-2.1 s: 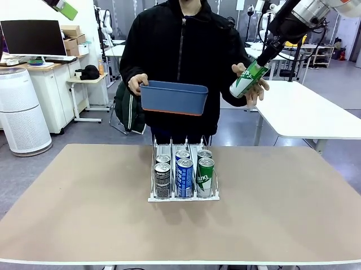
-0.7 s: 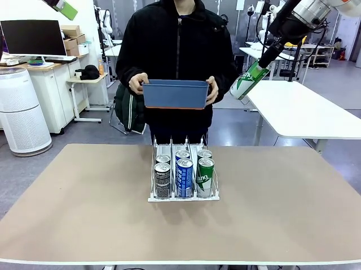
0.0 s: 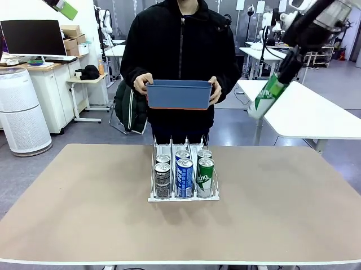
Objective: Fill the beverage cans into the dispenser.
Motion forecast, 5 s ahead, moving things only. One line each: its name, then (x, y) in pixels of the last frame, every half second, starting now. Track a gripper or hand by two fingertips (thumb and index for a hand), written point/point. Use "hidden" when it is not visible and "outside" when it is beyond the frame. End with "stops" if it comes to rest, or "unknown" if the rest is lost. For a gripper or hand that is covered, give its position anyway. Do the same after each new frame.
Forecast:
green and white soda can: (267, 97) (269, 141) (256, 166) (251, 169) (239, 171) (224, 176) (213, 172) (208, 170) (207, 168) (206, 170) (207, 174)
green and white soda can: (205, 178) (205, 178) (205, 178) (205, 178) (205, 178) (205, 178) (202, 175) (201, 173) (201, 168) stops
green and white soda can: (204, 168) (204, 168) (204, 168) (204, 168) (204, 168) (204, 168) (203, 167) (203, 164) (202, 161) stops
robot's right gripper: (271, 90)/(270, 96) (275, 137)/(276, 147) (256, 159)/(258, 170) (251, 160)/(253, 172) (239, 162)/(241, 174) (224, 169)/(227, 181) (212, 164)/(215, 175) (207, 162)/(209, 174) (207, 159)/(210, 171) (204, 164)/(207, 175) (205, 167)/(208, 179)

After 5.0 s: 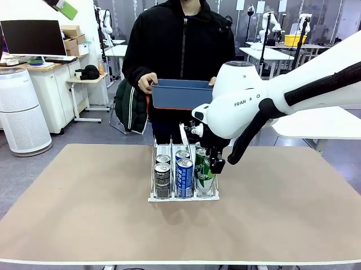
robot's right gripper: (205, 167)/(208, 179) (205, 168)/(208, 180) (203, 166)/(209, 184) (203, 156)/(208, 175) (204, 147)/(208, 166) (209, 141)/(207, 159) (213, 138)/(210, 155) (213, 138)/(209, 156) (214, 133)/(210, 150) (239, 69)/(232, 83) (265, 25)/(257, 34)

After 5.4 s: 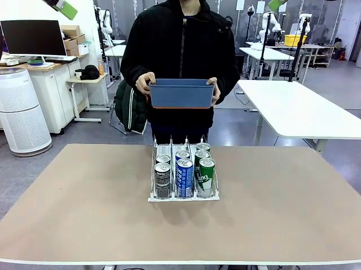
black Pepsi can with lime band: hidden hidden hidden hidden (145, 57) (123, 72) (120, 70) (118, 69) stops
blue plastic bin: (181, 94) (179, 93) (179, 90) (178, 89) (180, 87) (182, 85) stops
hand on the left: (154, 83)/(149, 89) (177, 82)/(173, 85) (181, 80)/(177, 85) (168, 58)/(167, 61) (149, 54)/(144, 60) (134, 68)/(117, 78) (132, 68)/(114, 77) (130, 67)/(111, 76) (128, 66)/(109, 74) (129, 67)/(111, 75) (129, 69)/(111, 76)
hand on the right: (207, 83)/(213, 98) (206, 79)/(211, 94) (207, 75)/(211, 92) (206, 76)/(211, 92) (206, 76)/(212, 91) (207, 75)/(214, 90) (207, 74)/(215, 90) (208, 75)/(215, 91) stops
robot's right gripper: (278, 3)/(269, 9) (280, 5)/(269, 9) (279, 5)/(268, 9) (279, 5)/(268, 9) (279, 5)/(268, 9) (279, 9)/(271, 12) (281, 11)/(274, 15) stops

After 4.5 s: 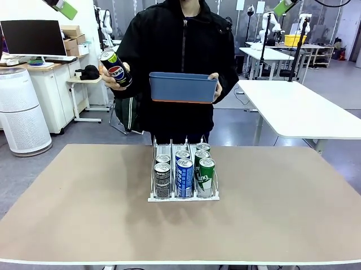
robot's left gripper: (74, 16)/(61, 7) (76, 21)/(62, 11) (88, 35)/(73, 22) (95, 45)/(80, 31) (106, 55)/(93, 42) (110, 58)/(97, 47) (111, 58)/(98, 48) (113, 59)/(99, 50) (115, 64)/(103, 56) (118, 70)/(107, 62) (117, 71)/(113, 68)

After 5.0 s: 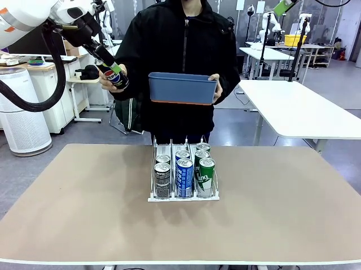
black Pepsi can with lime band: (112, 72) (111, 72) (110, 73) (110, 73) (109, 73) (110, 74) (110, 75) (110, 75) (112, 81) (117, 96) (126, 114)
hand on the left: (125, 70)/(106, 78) (124, 70)/(105, 78) (124, 70)/(104, 79) (123, 70)/(103, 79) (123, 70)/(103, 79) (125, 69)/(98, 79) (127, 67)/(92, 82) (127, 68)/(104, 88) (140, 70)/(135, 94) (150, 72)/(153, 96) (152, 72)/(155, 96)
robot's left gripper: (117, 71)/(113, 68) (114, 69)/(114, 69) (116, 72)/(109, 66) (114, 72)/(107, 67) (115, 73)/(108, 67) (115, 73)/(108, 67) (115, 73)/(108, 68) (115, 73)/(108, 68) (116, 76)/(110, 70) (118, 93)/(118, 85) (127, 120)/(133, 108)

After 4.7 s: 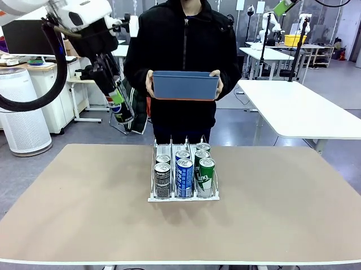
black Pepsi can with lime band: (120, 103) (131, 122) (132, 125) (142, 135) (156, 153) (163, 167) (161, 172) (160, 174) (160, 171) (161, 168) (162, 172)
black Pepsi can: (162, 181) (162, 181) (162, 181) (162, 181) (162, 181) (162, 180) (162, 180) (163, 174) (163, 171) (163, 167) (163, 167)
robot's left gripper: (120, 101)/(123, 92) (131, 128)/(138, 116) (132, 129)/(139, 118) (142, 139)/(148, 128) (160, 161)/(162, 147) (168, 177)/(170, 163) (165, 180)/(168, 167) (163, 183)/(165, 170) (165, 180)/(166, 168) (163, 175)/(164, 162) (165, 178)/(165, 167)

